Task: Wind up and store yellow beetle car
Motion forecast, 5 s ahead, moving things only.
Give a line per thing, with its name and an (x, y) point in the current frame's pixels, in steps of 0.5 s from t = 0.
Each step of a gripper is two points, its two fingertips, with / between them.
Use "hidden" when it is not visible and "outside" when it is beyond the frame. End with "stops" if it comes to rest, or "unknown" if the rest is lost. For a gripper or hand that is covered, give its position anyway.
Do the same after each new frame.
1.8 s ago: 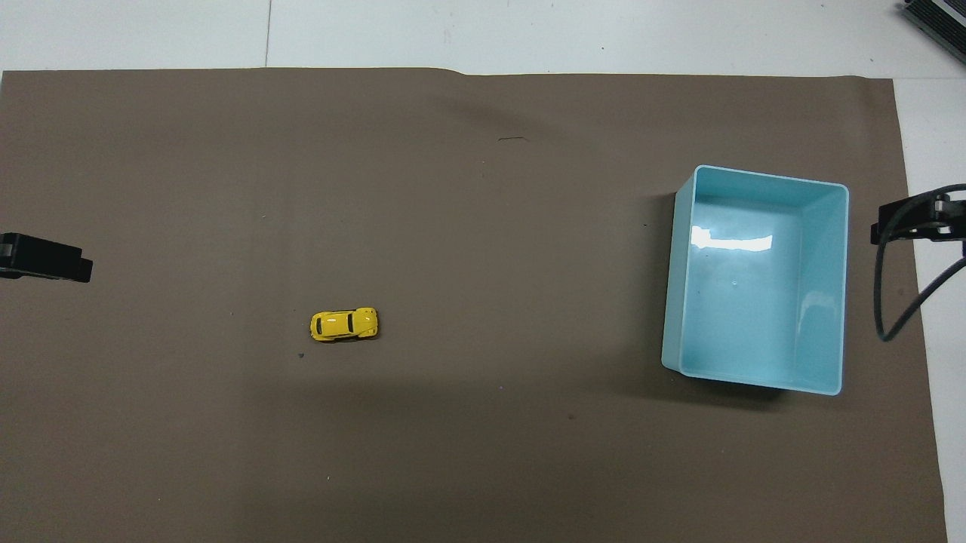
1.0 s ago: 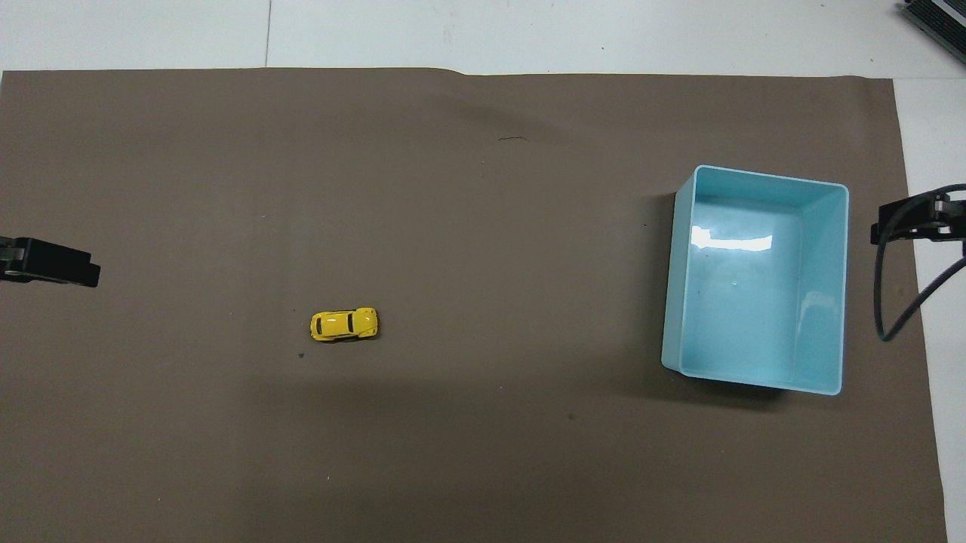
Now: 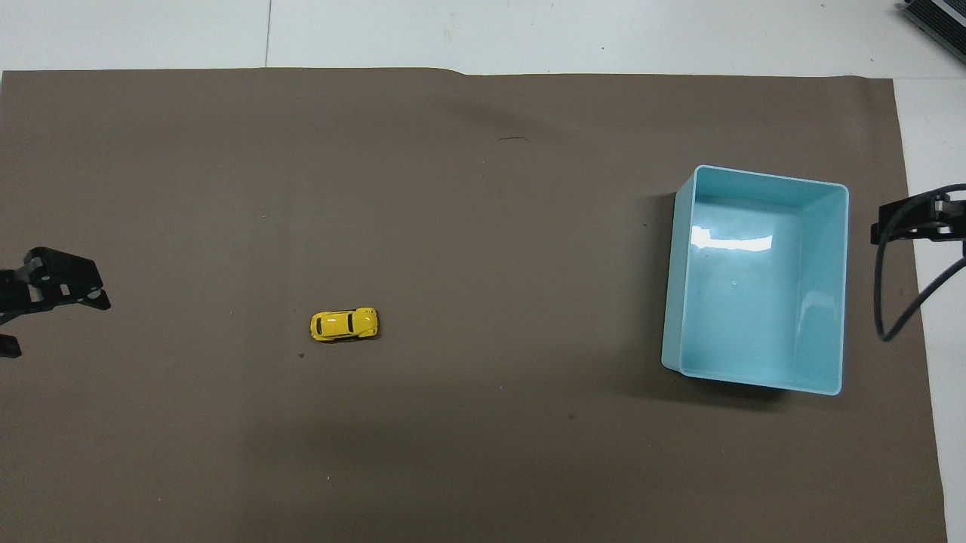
yellow beetle toy car: (344, 324) (344, 324) (344, 324) (344, 324) (344, 324) (344, 324) (344, 324) (344, 324) (331, 323) (313, 323) (297, 324)
robot's left gripper: (98, 301)/(13, 345) (114, 304)/(63, 378) (145, 283)/(142, 354) (218, 281)/(230, 343) (293, 282)/(308, 337) (322, 289)/(339, 340) (326, 290)/(344, 340) (335, 305)/(342, 328) (318, 308)/(324, 332) (289, 312)/(294, 335) (287, 311)/(293, 335)

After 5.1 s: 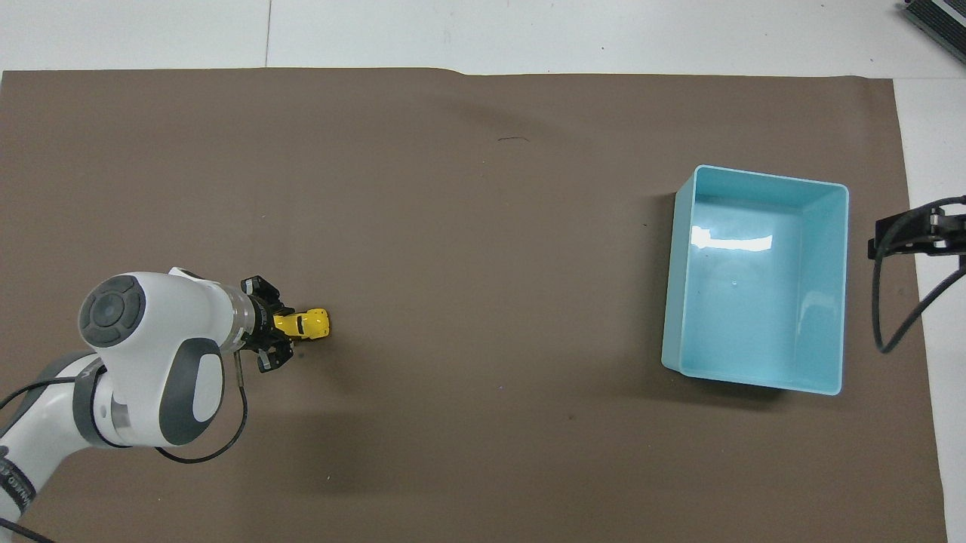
yellow beetle toy car: (297, 324) (330, 321) (541, 286) (632, 271) (631, 270) (631, 270) (631, 270) (631, 271) (632, 273) (631, 272) (651, 274)
robot's left gripper: (285, 304)/(293, 336) (276, 262)/(292, 316) (277, 263)/(292, 317) (266, 233)/(279, 292) (259, 210)/(250, 275) (243, 202)/(208, 263) (218, 220)/(156, 260) (148, 276)/(71, 282) (85, 287)/outside (89, 285)/outside (77, 274)/outside
robot's right gripper: (961, 264)/(875, 253) (945, 274)/(860, 255) (889, 298)/(816, 254) (805, 299)/(757, 240) (702, 288)/(681, 226) (658, 278)/(650, 219) (639, 291)/(629, 238) (632, 298)/(623, 258) (623, 290)/(616, 264) (635, 289)/(626, 261) (684, 288)/(666, 260)

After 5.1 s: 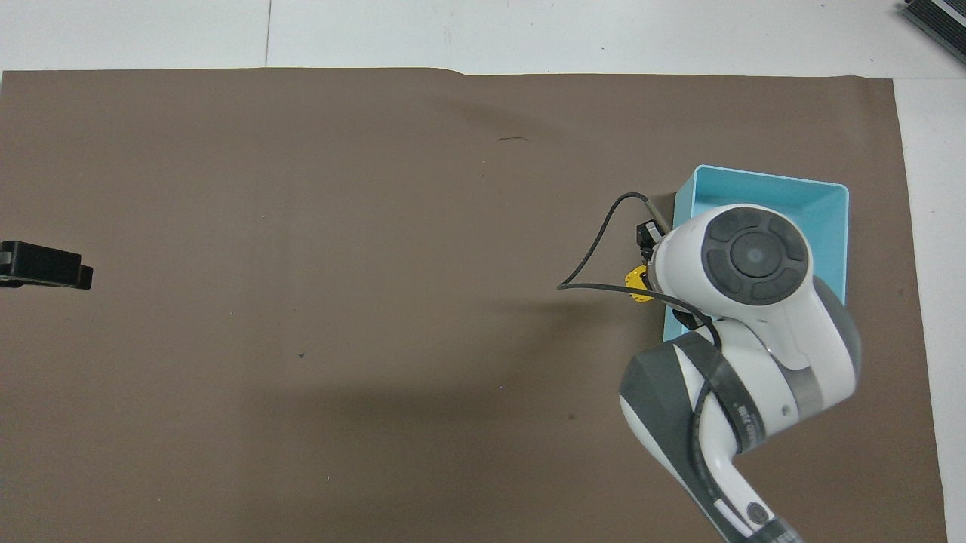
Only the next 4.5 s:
yellow beetle toy car: (658, 275) (722, 276) (753, 276) (765, 283) (744, 301) (739, 305) stops
robot's right gripper: (693, 288)/(672, 261) (734, 287)/(705, 268) (789, 285)/(757, 276) (782, 294)/(752, 287) (754, 309)/(726, 304) (755, 313)/(717, 306) (795, 296)/(737, 287) (867, 274)/(796, 261) (925, 279)/(844, 263) (964, 281)/(877, 263)

